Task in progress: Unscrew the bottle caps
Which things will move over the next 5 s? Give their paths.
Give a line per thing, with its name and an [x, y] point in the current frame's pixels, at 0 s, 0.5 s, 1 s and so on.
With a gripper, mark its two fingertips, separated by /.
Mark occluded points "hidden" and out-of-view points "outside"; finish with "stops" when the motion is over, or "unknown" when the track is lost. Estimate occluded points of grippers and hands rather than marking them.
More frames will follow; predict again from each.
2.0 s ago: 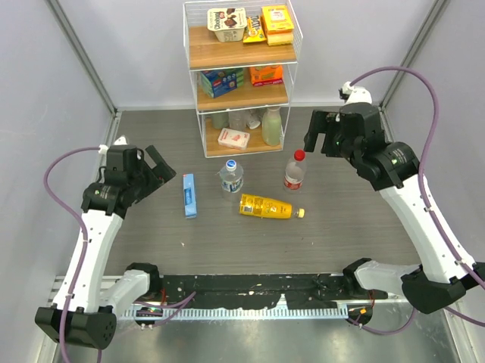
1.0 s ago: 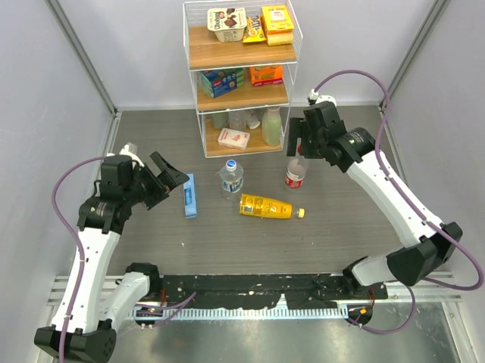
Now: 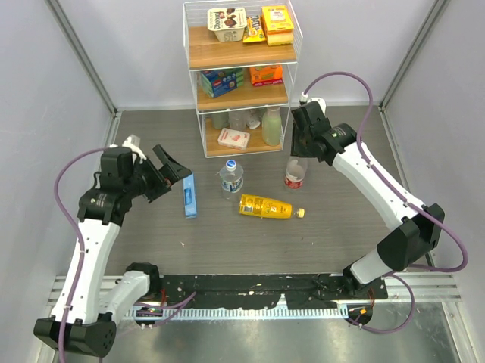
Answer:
clear bottle with red label: [296, 171] [287, 137] [259, 180] [232, 193] [229, 196] [232, 193] [238, 185] [244, 175] [240, 173] [230, 185] [229, 187]
red bottle cap: hidden hidden [274, 154] [261, 157] [258, 157] [262, 153] [267, 146] [272, 137] [267, 136] [257, 148] [255, 151]
robot's left gripper: [170, 187]/[190, 171] [174, 143]/[195, 136] [209, 133]/[228, 140] [232, 173]/[248, 184] [221, 193]/[236, 205] [220, 202]/[235, 212] [228, 203]/[239, 209] [235, 188]/[247, 192] [228, 185]/[242, 189] [216, 194]/[229, 200] [218, 199]/[231, 203]
robot's right gripper: [296, 150]/[306, 150] [291, 116]/[302, 116] [269, 148]/[278, 146] [255, 152]/[260, 152] [253, 152]/[258, 153] [257, 149]/[261, 150] [261, 142]/[265, 144] [279, 111]/[289, 124] [278, 102]/[291, 118] [255, 124]/[273, 140] [266, 129]/[284, 147]

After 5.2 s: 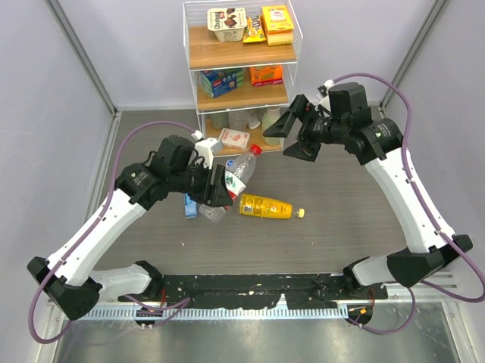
clear bottle with red label: [230, 186] [227, 189] [227, 191] [231, 188] [236, 187] [237, 185] [238, 185] [238, 186] [239, 186] [241, 187] [248, 191]
red bottle cap: [255, 150] [254, 153] [252, 154] [254, 150] [256, 147] [256, 146] [257, 147] [258, 147] [259, 146] [261, 144] [264, 145]
robot's left gripper: [219, 197]/[232, 202] [215, 199]/[228, 206] [216, 201]/[228, 207] [221, 200]/[235, 203] [226, 199]/[241, 202] [226, 198]/[241, 200] [227, 197]/[243, 201] [226, 199]/[243, 203] [227, 198]/[243, 203] [230, 200]/[246, 205] [237, 204]/[251, 209]
robot's right gripper: [265, 135]/[283, 152] [245, 145]/[266, 160] [243, 149]/[258, 159] [248, 146]/[259, 154] [249, 143]/[261, 151] [250, 143]/[260, 150] [248, 144]/[259, 151] [247, 142]/[257, 149] [250, 141]/[258, 147] [250, 138]/[257, 142] [250, 135]/[254, 137]

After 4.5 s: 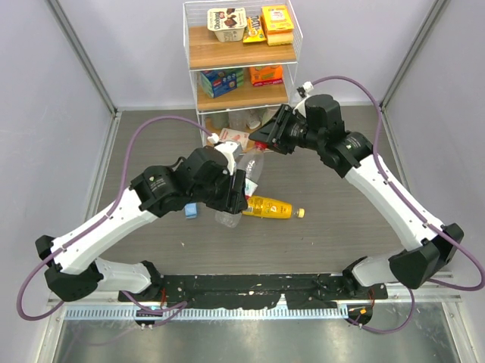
clear bottle with red label: [241, 187] [248, 191] [255, 195] [260, 197] [261, 192] [252, 193] [243, 187] [241, 182] [242, 184] stops
red bottle cap: [261, 144] [264, 145] [267, 145] [272, 145] [275, 140] [265, 144] [260, 142] [258, 137] [259, 139] stops
robot's left gripper: [229, 199]/[246, 204] [235, 204]/[250, 209] [250, 210]/[260, 216] [257, 212]/[265, 219] [257, 208]/[266, 215] [243, 209]/[255, 214] [231, 200]/[247, 206] [228, 195]/[245, 201] [229, 195]/[247, 201] [228, 197]/[246, 203] [229, 199]/[247, 205]
robot's right gripper: [250, 138]/[257, 142] [249, 135]/[253, 137] [255, 138]/[255, 138] [262, 139]/[260, 137] [273, 128]/[270, 126] [277, 120]/[288, 127] [281, 117]/[301, 131] [256, 128]/[277, 139] [255, 132]/[273, 142] [255, 135]/[264, 141] [254, 138]/[262, 142]

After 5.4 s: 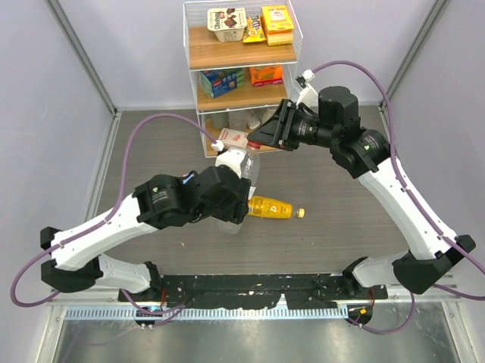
clear bottle with red label: [241, 190] [240, 197] [244, 198] [244, 196] [243, 197] [246, 195] [249, 198] [252, 200] [252, 200] stops
red bottle cap: [254, 144] [249, 149] [250, 149] [252, 147] [253, 150] [261, 150] [266, 155] [271, 157] [270, 157] [266, 156] [262, 159]
robot's left gripper: [231, 203]/[247, 210] [234, 211]/[249, 217] [237, 212]/[251, 217] [237, 213]/[251, 217] [234, 213]/[249, 218] [233, 209]/[249, 215] [234, 211]/[250, 217] [237, 212]/[253, 218] [238, 212]/[254, 219] [236, 213]/[251, 219] [239, 216]/[253, 222]
robot's right gripper: [248, 138]/[255, 141] [243, 145]/[246, 144] [248, 144]/[248, 142] [264, 137]/[265, 134] [262, 112]/[278, 118] [255, 128]/[281, 137] [255, 150]/[280, 159] [259, 154]/[279, 162] [264, 153]/[273, 156] [258, 153]/[267, 156] [253, 154]/[258, 152]

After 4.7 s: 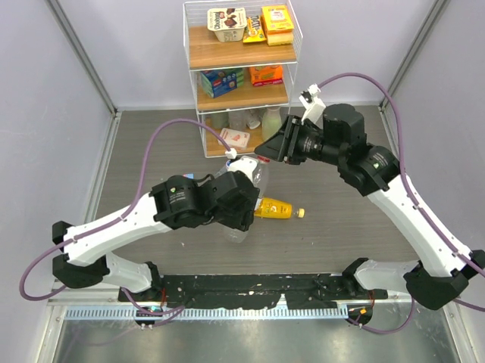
clear bottle with red label: [249, 200] [252, 207] [251, 208] [249, 207] [246, 203] [248, 197] [254, 195] [259, 195] [263, 195] [257, 203] [264, 208]
red bottle cap: [264, 156] [260, 161] [261, 149] hidden hidden hidden hidden hidden [306, 198] stops
robot's left gripper: [236, 212]/[251, 218] [244, 221]/[256, 228] [254, 221]/[265, 228] [248, 224]/[258, 232] [243, 220]/[255, 227] [246, 211]/[258, 218] [262, 210]/[275, 217] [266, 208]/[280, 216] [256, 211]/[269, 218] [249, 219]/[263, 224] [257, 226]/[269, 231]
robot's right gripper: [256, 151]/[264, 152] [250, 158]/[254, 155] [249, 155]/[249, 151] [263, 129]/[260, 126] [272, 110]/[274, 110] [291, 157]/[299, 159] [303, 178]/[311, 181] [298, 187]/[316, 193] [292, 175]/[315, 183] [280, 158]/[298, 159] [274, 153]/[276, 154]

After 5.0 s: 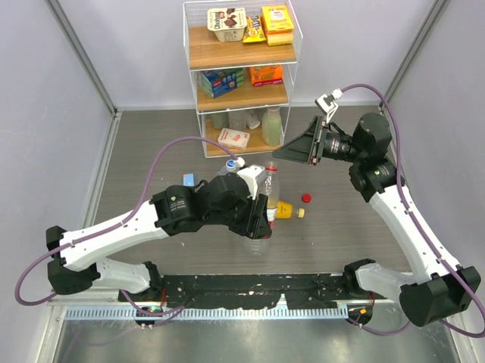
clear bottle with red label: [264, 208] [275, 206] [278, 205] [280, 202] [289, 189] [308, 171] [325, 158] [322, 162] [326, 173] [329, 180] [331, 185]
robot's left gripper: [258, 226]/[270, 231] [274, 222]/[285, 227] [277, 221]/[288, 226] [269, 214]/[288, 224] [239, 186]/[267, 199] [229, 191]/[256, 204] [232, 194]/[259, 207] [230, 197]/[256, 209] [224, 200]/[251, 212] [227, 204]/[254, 216] [234, 207]/[261, 219]
robot's right gripper: [274, 153]/[276, 154] [277, 157]/[273, 156] [277, 159]/[274, 159] [276, 157]/[276, 156] [285, 150]/[292, 150] [311, 138]/[321, 137] [330, 137]/[342, 135] [327, 141]/[338, 140] [330, 152]/[341, 152] [336, 161]/[349, 162] [331, 162]/[354, 165]

